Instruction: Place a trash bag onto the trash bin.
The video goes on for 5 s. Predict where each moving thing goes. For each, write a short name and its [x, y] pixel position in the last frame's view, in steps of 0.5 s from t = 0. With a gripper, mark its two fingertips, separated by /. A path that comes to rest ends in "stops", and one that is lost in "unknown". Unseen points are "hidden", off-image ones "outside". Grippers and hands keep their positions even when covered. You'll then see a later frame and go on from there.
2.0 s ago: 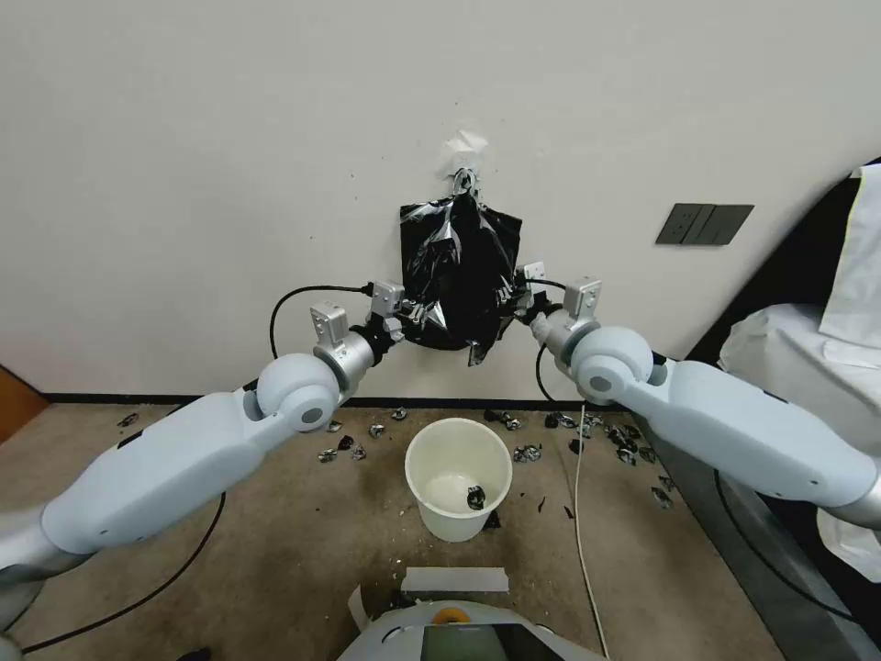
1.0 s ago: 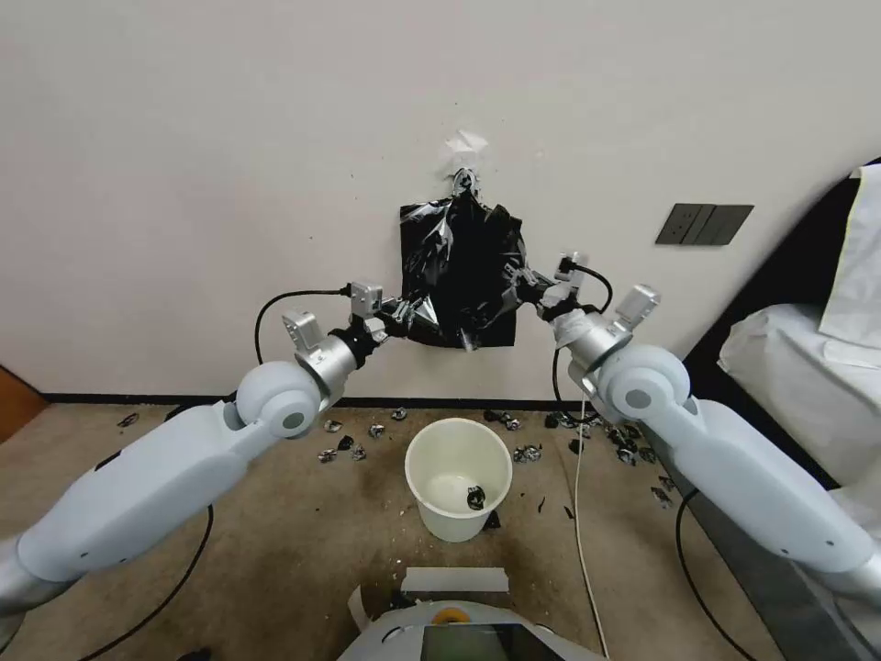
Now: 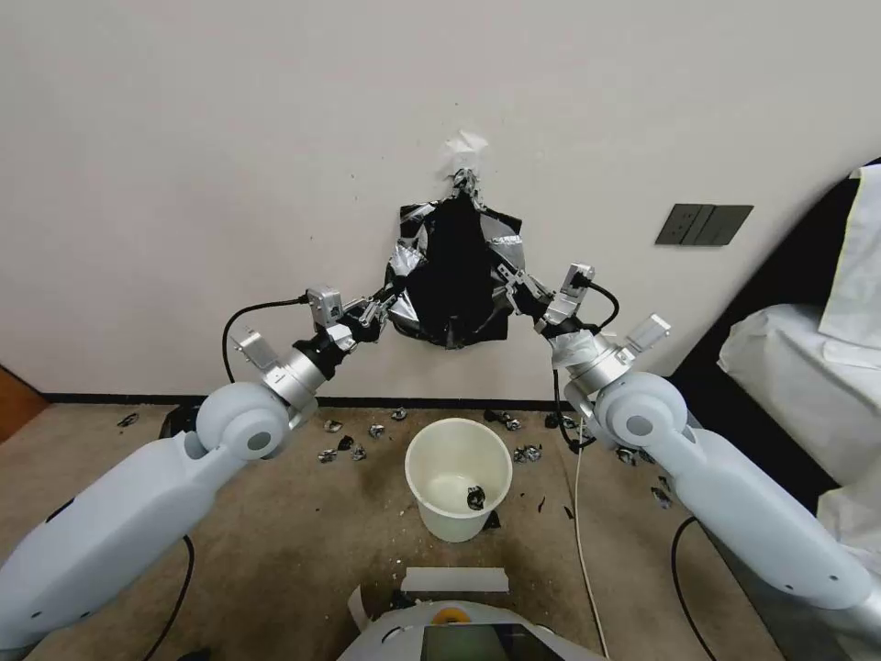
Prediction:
black plastic trash bag: [457, 274] [457, 281] [451, 342] [458, 398] [460, 408] [470, 399] [459, 399] [449, 399] [446, 411] [450, 426] [455, 425]
robot's left gripper: [403, 284]/[403, 284] [398, 295]/[398, 295] [394, 306]/[394, 306] [408, 336]/[408, 336] [422, 345]/[422, 345] [440, 340]/[440, 340] [429, 354]/[430, 354] [412, 342]/[413, 342] [411, 351]/[411, 351] [429, 363]/[429, 363] [442, 375]/[442, 375]
robot's right gripper: [490, 251]/[490, 251] [499, 274]/[499, 274] [498, 293]/[498, 293] [488, 325]/[488, 325] [486, 326]/[486, 326] [488, 309]/[488, 309] [468, 321]/[468, 321] [451, 322]/[450, 322] [437, 337]/[437, 337] [455, 343]/[455, 343] [459, 349]/[459, 349]

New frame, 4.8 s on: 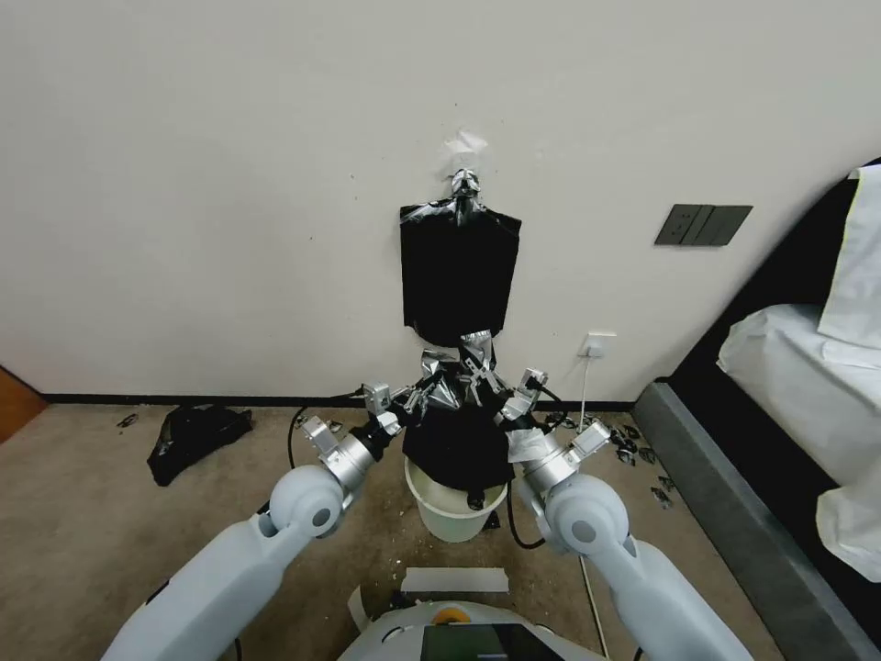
black plastic trash bag: [457, 424] [454, 429] [458, 437] [460, 446] [460, 452] [460, 453] [460, 456] [458, 460] [457, 466] [459, 474] [461, 482]
robot's left gripper: [441, 371]/[441, 371] [434, 384]/[434, 384] [434, 399]/[434, 399] [452, 416]/[452, 416] [431, 416]/[431, 416] [412, 420]/[412, 420] [400, 427]/[400, 427] [397, 443]/[397, 443] [398, 465]/[398, 465] [396, 479]/[396, 479] [393, 488]/[393, 489]
robot's right gripper: [460, 344]/[460, 344] [455, 365]/[454, 365] [464, 384]/[464, 384] [474, 394]/[474, 394] [483, 411]/[483, 411] [496, 420]/[496, 420] [509, 438]/[509, 438] [509, 452]/[509, 452] [507, 474]/[507, 474] [505, 493]/[505, 493] [505, 506]/[504, 506]

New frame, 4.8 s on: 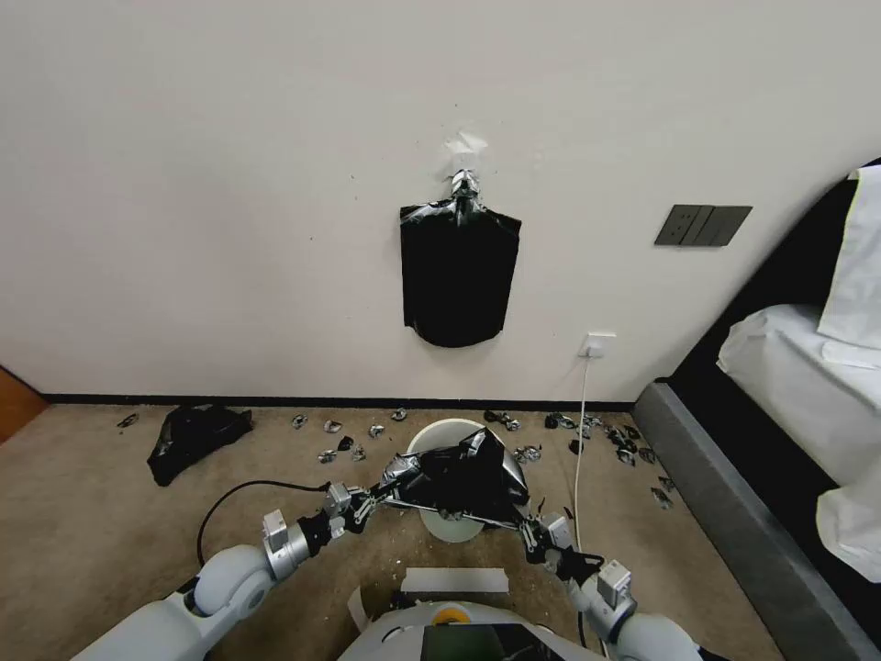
black plastic trash bag: [461, 479] [460, 485] [459, 492] [455, 497] [453, 499] [458, 502] stops
robot's left gripper: [395, 484]/[396, 484] [393, 491]/[393, 491] [395, 498]/[395, 498] [398, 502]/[398, 502] [397, 502]/[397, 502] [390, 497]/[397, 505] [380, 487]/[397, 519] [363, 483]/[378, 527] [347, 475]/[362, 517] [329, 412]/[357, 444] [320, 399]/[353, 430]
robot's right gripper: [505, 503]/[504, 503] [507, 501]/[506, 501] [507, 505]/[507, 505] [506, 509]/[506, 509] [507, 509]/[507, 509] [519, 505]/[510, 512] [536, 509]/[508, 531] [558, 504]/[523, 532] [588, 488]/[552, 513] [557, 391]/[528, 422] [485, 402]/[472, 435]

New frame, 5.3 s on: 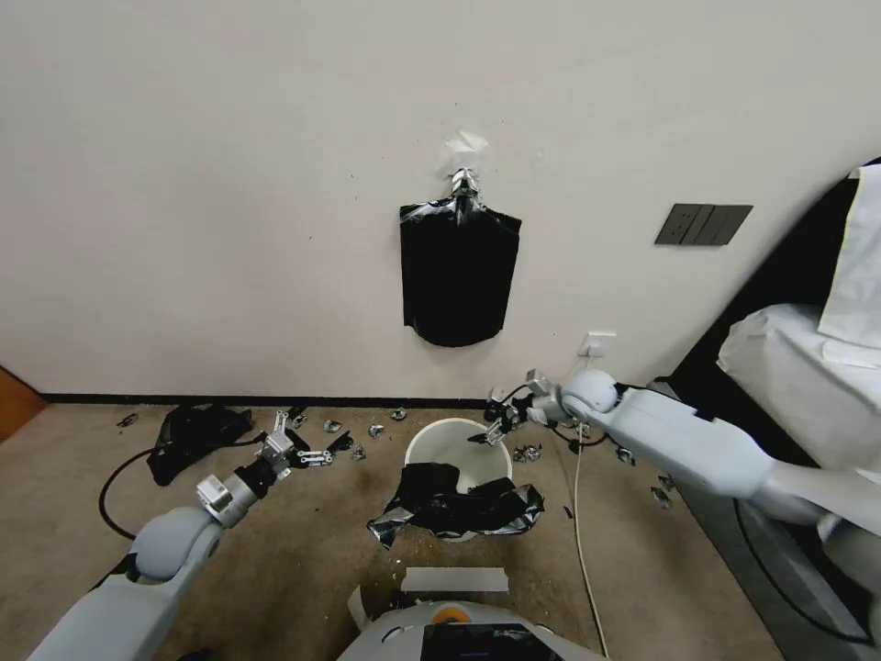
black plastic trash bag: [456, 505] [456, 505] [456, 505] [457, 508] [450, 494] [453, 493] [452, 483] [452, 474] [447, 466] [434, 465] [417, 478]
white plastic trash bin: [458, 478] [458, 478] [458, 478] [458, 478] [458, 467] [464, 463] [468, 455] [472, 447] [472, 443] [464, 450] [451, 466]
robot's left gripper: [314, 402]/[348, 432] [309, 408]/[344, 437] [309, 409]/[345, 439] [310, 412]/[346, 441] [312, 411]/[347, 440] [317, 409]/[352, 438] [319, 408]/[353, 436] [320, 407]/[355, 435] [315, 405]/[350, 431] [297, 392]/[335, 415] [290, 393]/[330, 415]
robot's right gripper: [477, 409]/[468, 440] [465, 417]/[459, 447] [462, 428]/[460, 442] [461, 433]/[460, 436] [468, 426]/[467, 428] [481, 425]/[479, 427] [495, 417]/[492, 419] [504, 411]/[501, 412] [506, 414]/[503, 414] [509, 439]/[506, 438] [491, 455]/[488, 453]

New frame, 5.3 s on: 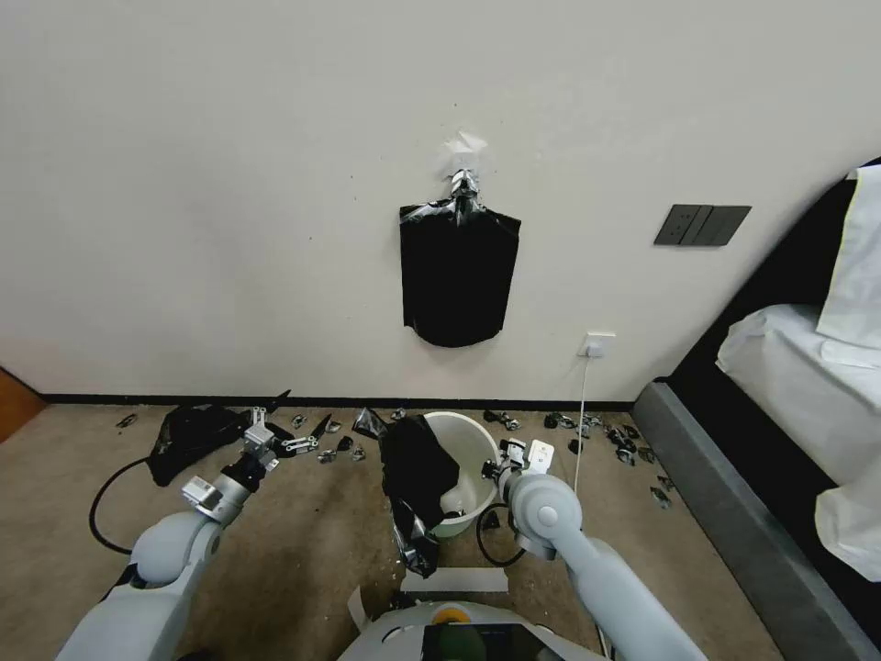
robot's left gripper: [290, 393]/[330, 415] [291, 395]/[330, 417] [293, 398]/[333, 421] [302, 405]/[340, 427] [325, 431]/[361, 450] [325, 447]/[361, 466] [326, 446]/[363, 464] [331, 448]/[368, 467] [353, 459]/[387, 476] [378, 475]/[414, 482] [381, 483]/[418, 485]
robot's right gripper: [490, 463]/[488, 462] [490, 474]/[487, 473] [503, 479]/[483, 472] [539, 448]/[498, 444] [489, 423]/[445, 443] [425, 462]/[382, 482] [428, 460]/[394, 475] [417, 467]/[399, 475] [422, 467]/[418, 468] stops

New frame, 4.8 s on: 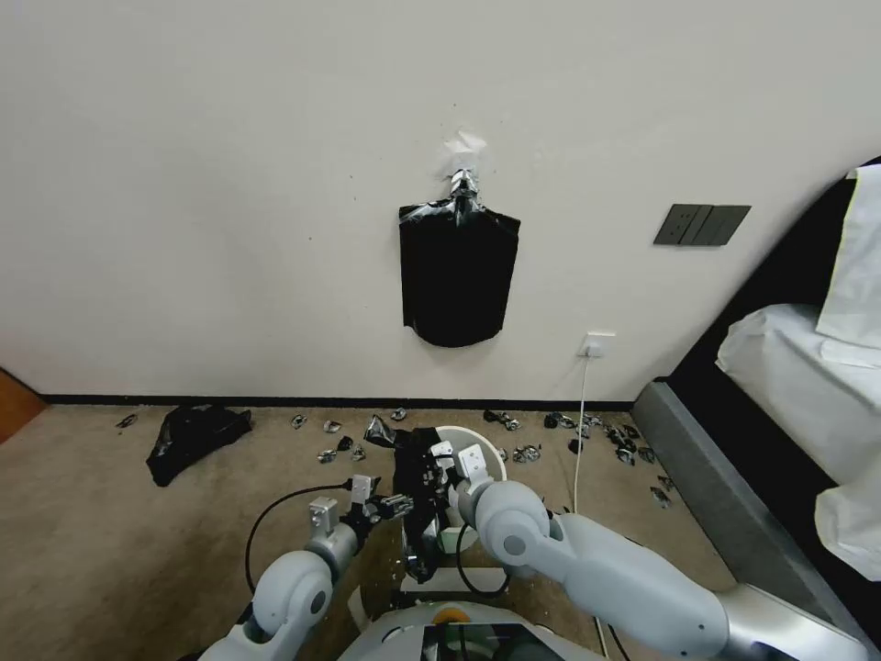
black plastic trash bag: [423, 493] [423, 493] [422, 493] [418, 493] [410, 494] [403, 493] [402, 487] [400, 483] [400, 478] [402, 470] [407, 457]
white plastic trash bin: [453, 487] [453, 487] [453, 487] [450, 488] [444, 491] [439, 499] [440, 490] [439, 488] stops
robot's left gripper: [381, 482]/[419, 486] [384, 484]/[418, 485] [384, 491]/[417, 488] [387, 494]/[413, 489] [388, 497]/[402, 493] [396, 489]/[396, 489] [396, 481]/[397, 481] [394, 479]/[395, 479] [393, 477]/[393, 477] [389, 478]/[390, 478] [383, 471]/[384, 471]
robot's right gripper: [425, 467]/[422, 468] [426, 470]/[423, 471] [422, 471]/[419, 472] [418, 471]/[414, 473] [411, 473]/[408, 474] [410, 470]/[402, 474] [417, 457]/[387, 473] [418, 452]/[394, 465] [414, 453]/[410, 455] [428, 432]/[426, 433] [449, 416]/[447, 417]

